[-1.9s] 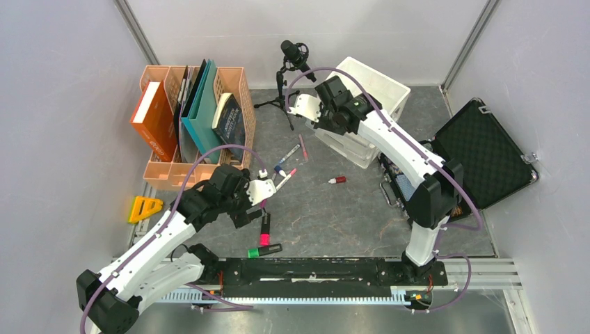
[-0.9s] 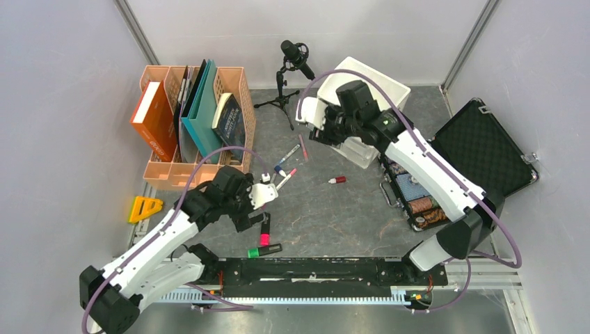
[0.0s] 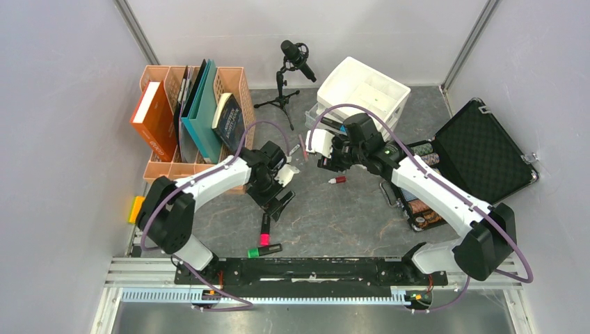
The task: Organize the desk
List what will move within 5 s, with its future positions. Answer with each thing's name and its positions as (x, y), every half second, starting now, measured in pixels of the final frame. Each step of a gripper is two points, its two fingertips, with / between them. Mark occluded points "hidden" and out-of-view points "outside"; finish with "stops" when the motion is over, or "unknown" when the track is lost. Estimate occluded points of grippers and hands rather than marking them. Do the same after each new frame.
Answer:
pink-capped black highlighter: (265, 230) (265, 230) (265, 230) (262, 230) (262, 223) (264, 210) hidden hidden hidden hidden hidden
robot's left gripper: (262, 204)/(277, 220) (258, 214)/(273, 226) (259, 219)/(273, 230) (260, 220)/(268, 228) (261, 223)/(266, 228) (267, 212)/(271, 218) (285, 151)/(288, 158) (313, 112)/(314, 120) (333, 110)/(332, 118) (337, 112)/(335, 122) (338, 104)/(334, 124)
robot's right gripper: (325, 163)/(328, 146) (326, 162)/(329, 145) (326, 160)/(329, 144) (326, 160)/(329, 143) (327, 159)/(330, 142) (332, 153)/(337, 137) (361, 129)/(372, 116) (386, 132)/(400, 123) (395, 138)/(408, 129) stops

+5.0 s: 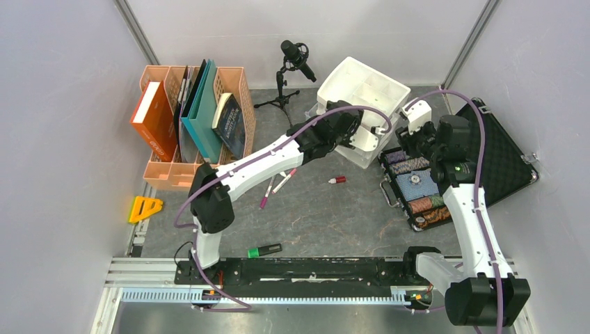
green-capped black highlighter: (265, 250) (265, 250) (265, 250) (265, 250) (264, 249) (264, 241) (291, 196) hidden hidden hidden hidden
robot's left gripper: (338, 105)/(334, 125) (289, 163)/(288, 192) (266, 227)/(260, 252) (273, 237)/(268, 260) (271, 236)/(268, 253) (269, 237)/(267, 244) (295, 202)/(293, 210) (324, 133)/(322, 141) (341, 119)/(337, 126) (343, 117)/(339, 125) (346, 111)/(338, 126)
robot's right gripper: (398, 139)/(412, 131) (386, 148)/(399, 135) (383, 160)/(395, 147) (384, 162)/(396, 149) (385, 163)/(396, 151) stops

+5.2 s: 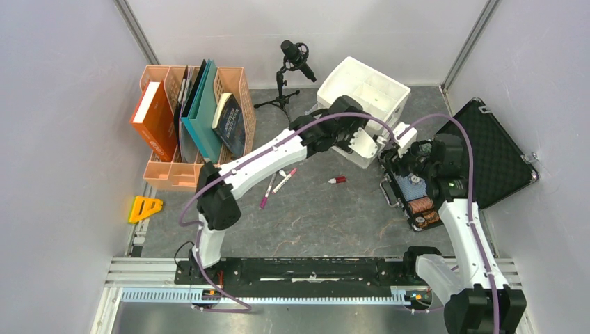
pink-capped black highlighter: hidden hidden (334, 132) hidden hidden hidden hidden hidden (348, 119) stops
robot's left gripper: (344, 104)/(335, 126) (279, 98)/(290, 126) (250, 136)/(266, 161) (244, 151)/(260, 175) (248, 158)/(264, 182) (256, 157)/(273, 179) (279, 147)/(299, 162) (310, 137)/(329, 139) (325, 134)/(340, 130) (336, 133)/(347, 127) (339, 131)/(347, 126)
robot's right gripper: (380, 160)/(390, 148) (356, 168)/(363, 153) (324, 173)/(327, 160) (318, 138)/(324, 127) (327, 125)/(332, 115) (338, 133)/(343, 123) (345, 131)/(352, 118) (360, 123)/(369, 109) (370, 124)/(375, 116) (367, 124)/(370, 121) (366, 125)/(368, 122)

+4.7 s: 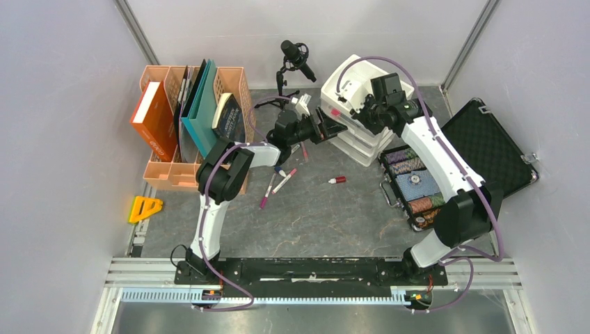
robot's left gripper: (338, 133)/(347, 128) (337, 135)/(345, 130) (340, 136)/(346, 131) (346, 133)/(350, 127) (349, 134)/(350, 126) (346, 139)/(347, 132) (340, 147)/(341, 140) (337, 150)/(338, 143) (320, 151)/(330, 151) (283, 163)/(299, 177) (255, 154)/(274, 173)
robot's right gripper: (366, 125)/(368, 122) (366, 125)/(367, 123) (366, 125)/(367, 123) (366, 125)/(367, 123) (365, 125)/(367, 123) (366, 124)/(368, 123) (367, 124)/(368, 123) (367, 124)/(368, 123) (368, 124)/(369, 122) (367, 125)/(377, 112) (351, 135)/(361, 115)

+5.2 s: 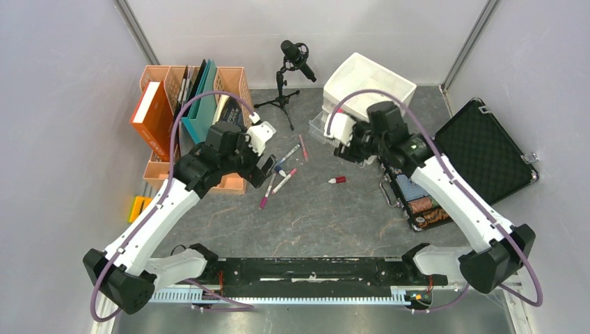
small red bottle: (337, 180) hidden hidden hidden hidden hidden hidden hidden (347, 139) (343, 140) hidden
robot's left gripper: (251, 153)/(271, 173) (245, 156)/(265, 176) (244, 157)/(264, 177) (243, 157)/(263, 177) (243, 157)/(263, 178) (242, 157)/(263, 178) (242, 157)/(262, 177) (242, 158)/(262, 178) (246, 158)/(265, 179) (263, 154)/(273, 179) (285, 151)/(282, 173)
robot's right gripper: (343, 152)/(349, 132) (335, 189)/(334, 172) (335, 189)/(332, 174) (333, 184)/(330, 172) (336, 184)/(334, 178) (328, 181)/(327, 178) (319, 143)/(319, 140) (339, 128)/(340, 125) (344, 134)/(348, 123) (342, 134)/(348, 121) (347, 145)/(352, 131)

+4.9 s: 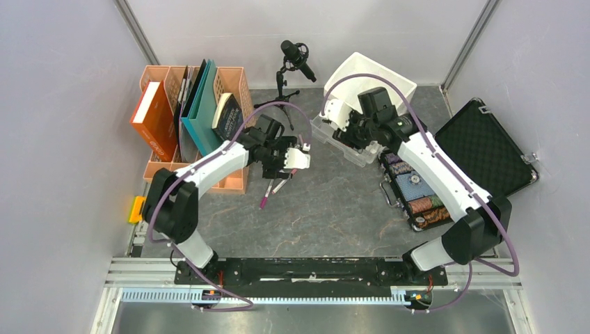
robot's left gripper: (284, 152)/(281, 175) (286, 159)/(278, 177) (288, 168)/(280, 182) (286, 168)/(279, 179) (286, 169)/(283, 174) (284, 169)/(282, 172) (307, 141)/(305, 145) (335, 122)/(334, 125) (337, 117)/(332, 128) (321, 108)/(319, 131) (265, 121)/(278, 145)
robot's right gripper: (346, 143)/(352, 129) (349, 147)/(355, 134) (350, 149)/(355, 136) (350, 152)/(355, 139) (350, 152)/(355, 139) (350, 152)/(355, 140) (362, 143)/(370, 131) (375, 147)/(385, 137) (375, 149)/(385, 139) (368, 153)/(376, 142) (347, 165)/(353, 152)

